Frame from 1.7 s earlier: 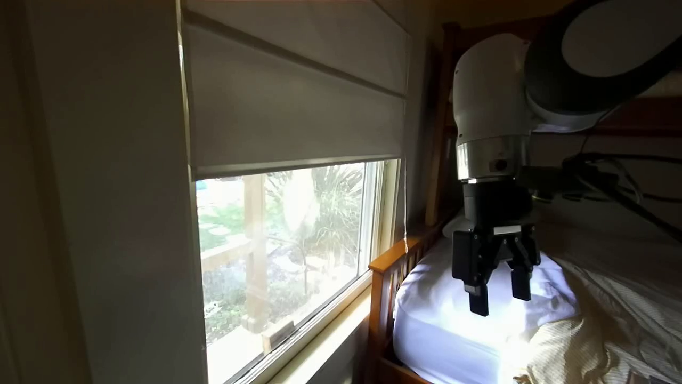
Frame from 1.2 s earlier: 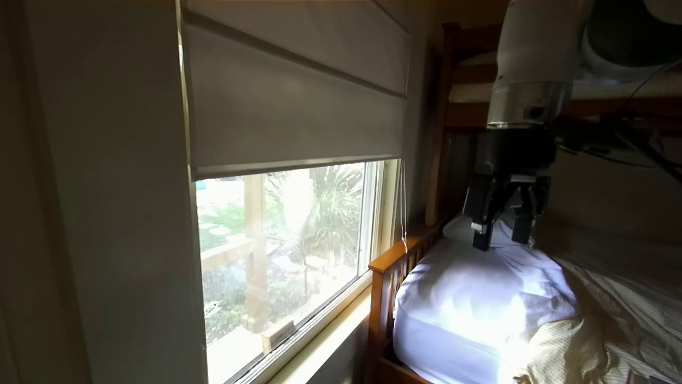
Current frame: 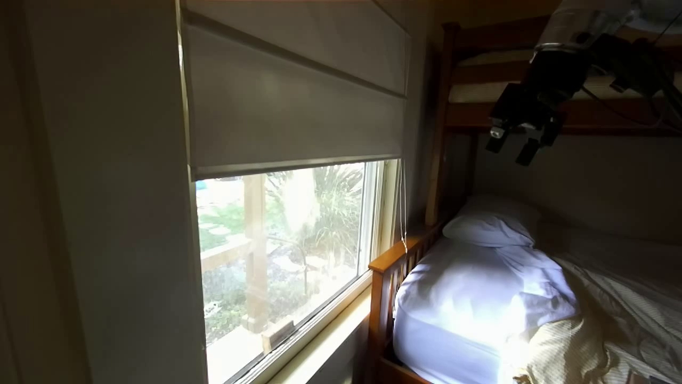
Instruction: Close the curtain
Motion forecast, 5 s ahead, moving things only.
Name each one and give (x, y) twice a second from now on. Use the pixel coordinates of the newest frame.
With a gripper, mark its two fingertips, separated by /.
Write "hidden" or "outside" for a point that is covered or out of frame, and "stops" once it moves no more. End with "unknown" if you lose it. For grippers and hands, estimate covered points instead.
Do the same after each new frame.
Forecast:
gripper: (519, 165)/(490, 154) (539, 143)/(512, 133) (534, 139)/(507, 129) (523, 107)/(497, 100) (502, 91)/(481, 82) (489, 91)/(467, 80) (490, 94)/(474, 78) (486, 99)/(471, 80) (484, 101)/(473, 82) (478, 103)/(469, 87) (474, 101)/(465, 87)

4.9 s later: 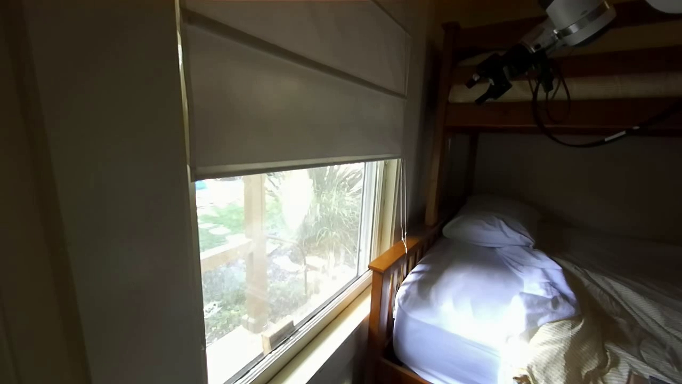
gripper: (477, 103)/(467, 88) (461, 101)/(455, 89) (459, 123)/(450, 114) (454, 122)/(445, 114) (441, 123)/(434, 117) (419, 131)/(416, 127) (408, 135)/(408, 132) (409, 131)/(413, 126) (409, 130)/(414, 125) (403, 129)/(406, 124) (396, 131)/(397, 126)

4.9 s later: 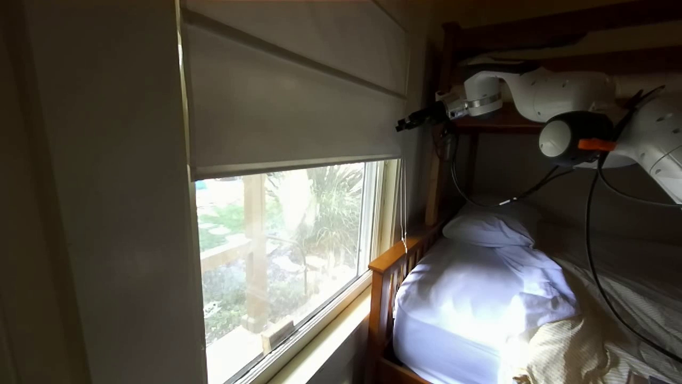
white pull cord: (404, 166) (404, 166) (404, 166) (398, 166) (399, 166) (400, 166) (401, 166) (400, 168) (390, 175) (385, 177) (390, 175)
gripper: (396, 131)/(398, 125) (396, 129)/(397, 127) (399, 124)/(399, 124) (387, 129)/(387, 129) (388, 127)/(388, 127) (400, 125)/(400, 125) (398, 126)/(398, 126) (401, 122)/(401, 122) (386, 119)/(386, 119) (379, 116)/(379, 116) (393, 117)/(393, 117)

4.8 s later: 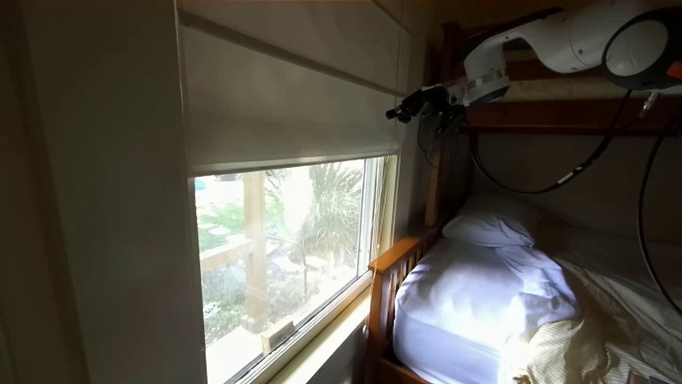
beige roman blind: (292, 82) (292, 82) (292, 82) (292, 82) (292, 82) (292, 82) (292, 83) (293, 86) (294, 89) (293, 96) (292, 106)
white pull cord: (386, 175) (395, 176) (367, 174) (350, 167) (352, 167) (354, 167) (364, 167) (376, 159) (383, 145) (395, 137) (418, 122)
gripper: (388, 118)/(388, 118) (390, 110)/(390, 110) (358, 100)/(358, 100) (344, 103)/(344, 103) (343, 104)/(343, 104) (346, 103)/(346, 103) (362, 104)/(362, 104) (371, 81)/(371, 81) (382, 42)/(381, 42) (397, 28)/(397, 28) outside

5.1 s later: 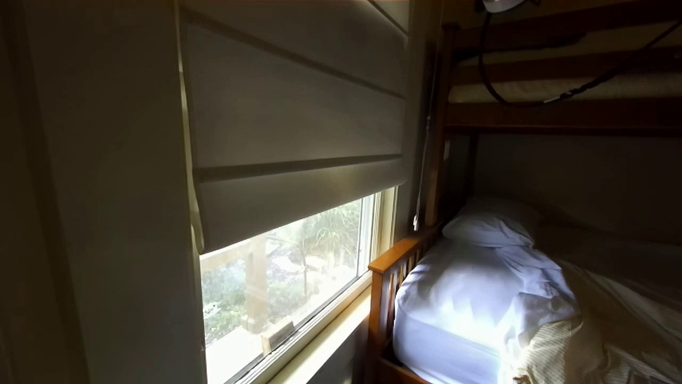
beige roman blind: (292, 110) (291, 116) (290, 124) (290, 135) stops
white pull cord: (428, 115) (462, 102) (487, 94) (413, 99) (404, 102) stops
gripper: outside outside outside outside outside (453, 34)/(432, 44) (455, 48)/(435, 57) (465, 73)/(448, 75) (471, 88)/(454, 91) (459, 106)/(444, 100) (445, 108)/(432, 103)

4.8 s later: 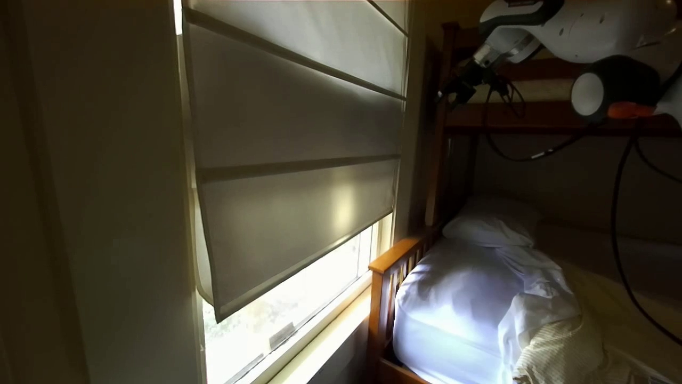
white pull cord: (405, 105) (405, 105) (405, 105) (405, 105) (405, 105) (405, 105) (405, 105) (405, 105) (405, 104) (407, 95) (404, 62)
gripper: (449, 109)/(436, 102) (444, 109)/(431, 104) (436, 118)/(424, 115) (422, 114)/(411, 112) (423, 114)/(412, 113) (413, 115)/(402, 114) (406, 118)/(394, 117) (401, 125)/(393, 123) (399, 134)/(397, 134) (402, 124)/(402, 124) (403, 83)/(403, 83)

